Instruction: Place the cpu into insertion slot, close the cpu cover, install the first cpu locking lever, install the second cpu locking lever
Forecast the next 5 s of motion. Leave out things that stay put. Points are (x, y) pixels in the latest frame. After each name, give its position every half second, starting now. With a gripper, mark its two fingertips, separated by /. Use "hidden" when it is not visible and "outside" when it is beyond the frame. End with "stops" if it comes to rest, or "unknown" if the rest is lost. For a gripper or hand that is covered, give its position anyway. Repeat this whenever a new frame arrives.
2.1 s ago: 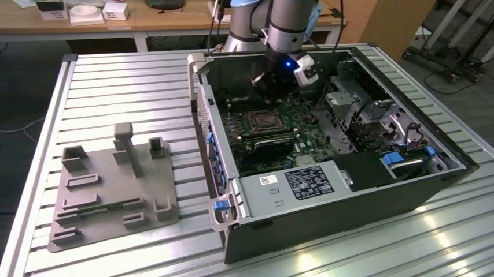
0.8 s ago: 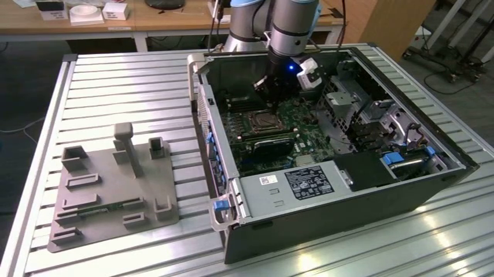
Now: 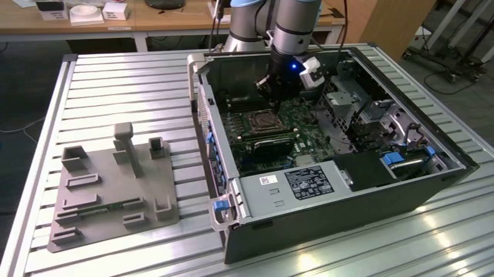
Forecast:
gripper: (274, 112)/(274, 112) (275, 110)/(275, 110) (276, 111)/(276, 111) (277, 114)/(277, 114) (278, 116)/(278, 116) (279, 117)/(279, 117) (280, 115)/(280, 115) (281, 115)/(281, 115) (282, 116)/(282, 116) stops

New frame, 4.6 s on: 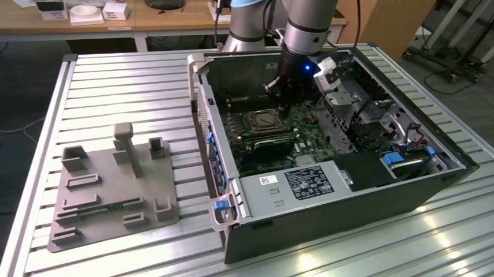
gripper: (283, 118)/(283, 118) (283, 118)/(283, 118) (281, 119)/(281, 119) (280, 119)/(280, 119) (279, 120)/(278, 120) (277, 121)/(276, 121) (274, 122)/(274, 122) (271, 124)/(271, 124) (266, 125)/(266, 125) (261, 128)/(261, 128) (258, 130)/(258, 130)

